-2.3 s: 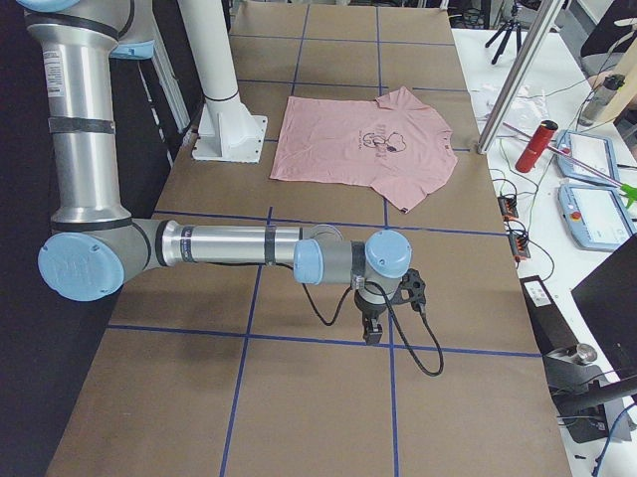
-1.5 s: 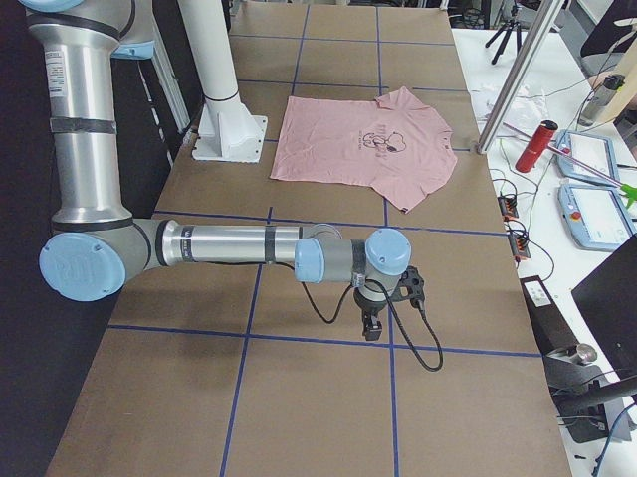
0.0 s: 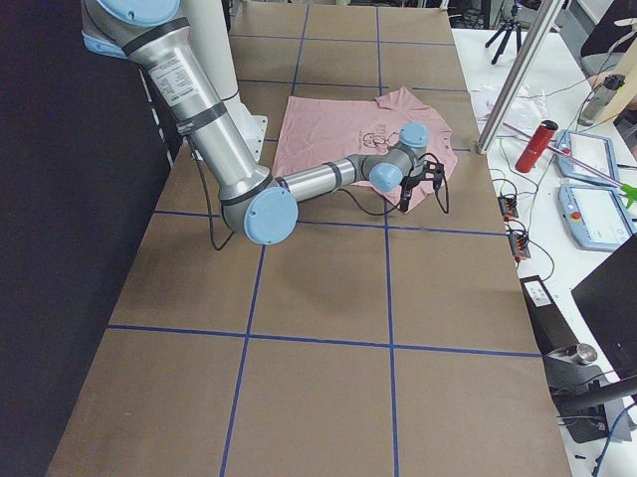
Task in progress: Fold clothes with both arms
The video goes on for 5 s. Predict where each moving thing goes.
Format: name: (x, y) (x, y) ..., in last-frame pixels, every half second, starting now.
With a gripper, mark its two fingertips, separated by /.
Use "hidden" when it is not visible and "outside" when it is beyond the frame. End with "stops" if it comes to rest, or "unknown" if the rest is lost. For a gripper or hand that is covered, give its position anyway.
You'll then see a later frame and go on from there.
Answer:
robot's left gripper: outside outside outside outside outside outside (376, 10)/(373, 15) (390, 43)/(389, 48) (399, 71)/(399, 78) (399, 84)/(400, 91) (401, 88)/(401, 93)
robot's right gripper: (407, 192)/(404, 210) (409, 199)/(405, 215) (407, 205)/(405, 216) (407, 204)/(407, 205) (405, 174)/(405, 175) (411, 167)/(410, 169) (415, 148)/(411, 163) (401, 126)/(395, 147) (382, 122)/(375, 144) stops

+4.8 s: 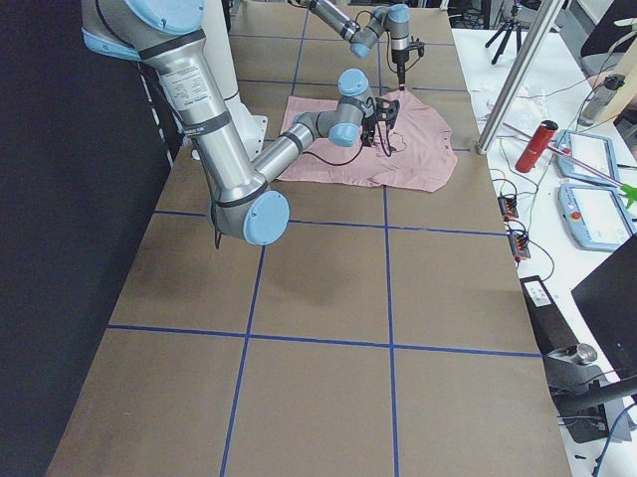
robot's left gripper: (400, 87)/(401, 93) (401, 91)/(401, 92) (405, 91)/(405, 91) (404, 104)/(404, 104) (408, 116)/(408, 116) (407, 114)/(408, 116) (393, 93)/(397, 98) (374, 86)/(378, 89) (364, 80)/(367, 82) stops
robot's right gripper: (380, 122)/(374, 144) (380, 122)/(374, 144) (381, 121)/(374, 144) (381, 121)/(374, 144) (381, 122)/(374, 144) (381, 123)/(374, 145) (370, 132)/(361, 153) (324, 145)/(314, 164) (292, 155)/(281, 168) (281, 164)/(269, 176) (278, 169)/(268, 179)

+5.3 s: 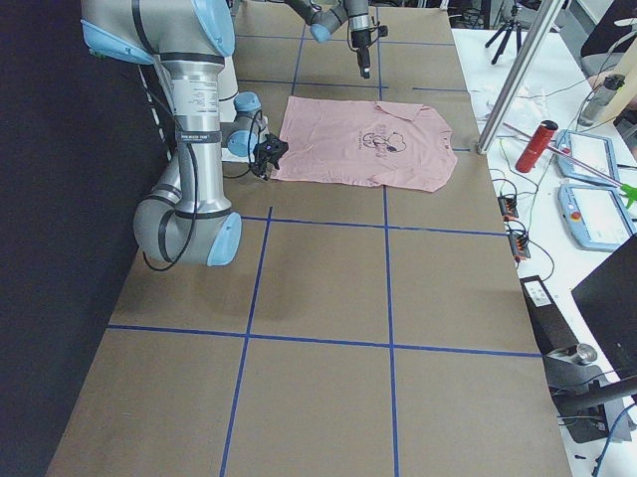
robot's left gripper: (363, 79)/(366, 81) (363, 79)/(366, 81) (363, 79)/(366, 81) (347, 84)/(352, 85) (310, 95)/(315, 100) (292, 97)/(298, 105) (290, 96)/(296, 103) stops
robot's right gripper: (277, 170)/(266, 180) (276, 173)/(267, 181) (273, 178)/(272, 178) (276, 170)/(275, 170) stops

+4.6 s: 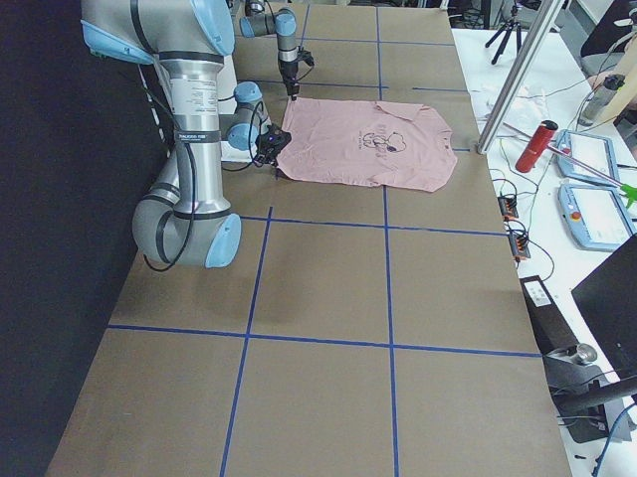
pink printed T-shirt: (365, 144) (363, 144) (362, 143) (363, 144) (374, 145) (385, 147) (392, 147) (397, 146) stops
robot's left gripper: (290, 97)/(294, 103) (291, 100)/(292, 102) (286, 98)/(286, 98) (281, 92)/(281, 92) (310, 84)/(310, 84) (362, 88)/(362, 88) (400, 90)/(400, 90) (411, 97)/(411, 97) stops
robot's right gripper: (276, 166)/(276, 166) (276, 166)/(276, 166) (275, 166)/(275, 166) (271, 161)/(271, 161) (307, 151)/(306, 151) (369, 159)/(369, 159) (411, 170)/(411, 170) (422, 175)/(422, 175) (423, 177)/(423, 177) (428, 176)/(427, 176) (429, 177)/(429, 177)

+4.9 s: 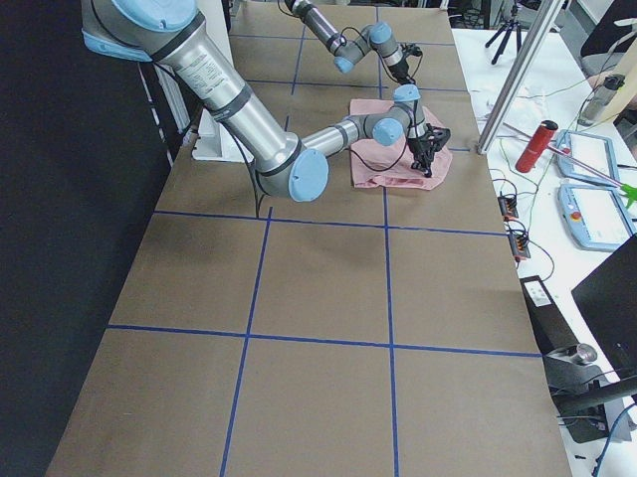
pink printed T-shirt: (399, 146) (399, 146) (399, 146) (399, 146) (399, 146) (399, 146) (399, 146) (397, 147) (383, 151) (370, 155) (350, 159)
robot's left gripper: (413, 98)/(413, 98) (413, 98)/(413, 98) (411, 95)/(415, 97) (402, 90)/(410, 92) stops
robot's right gripper: (429, 177)/(428, 177) (431, 177)/(430, 178) (433, 168)/(426, 177) (399, 155)/(388, 173) (361, 169)/(350, 186) (363, 175)/(353, 188) (364, 176)/(355, 189) (363, 179)/(355, 190) (357, 182)/(357, 182) (326, 171)/(325, 171) (273, 157)/(273, 158)

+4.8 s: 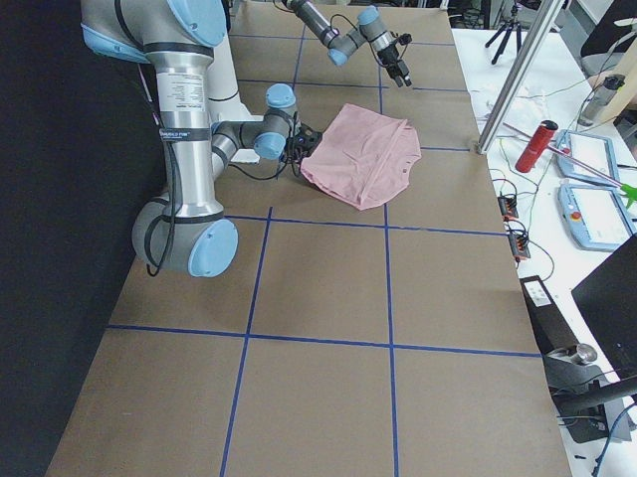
pink printed T-shirt: (362, 157) (336, 162) (326, 164) (326, 164) (326, 164) (326, 164) (326, 164) (328, 162) (336, 157) (358, 150) (364, 148)
robot's left gripper: (401, 89)/(408, 88) (393, 95)/(400, 93) (362, 94)/(371, 94) (334, 104)/(342, 108) (326, 110)/(332, 115) (327, 111)/(332, 116) (330, 113)/(332, 115) (333, 111)/(333, 111) (350, 103)/(350, 103) (397, 104)/(397, 104) (420, 103)/(421, 103)
robot's right gripper: (299, 163)/(299, 163) (253, 155)/(250, 158) (285, 136)/(272, 152) (324, 133)/(309, 153) (332, 140)/(319, 161) (333, 143)/(321, 164) (334, 146)/(321, 167) (335, 148)/(322, 168) (335, 150)/(322, 170) (337, 148)/(324, 168) (340, 141)/(327, 161)

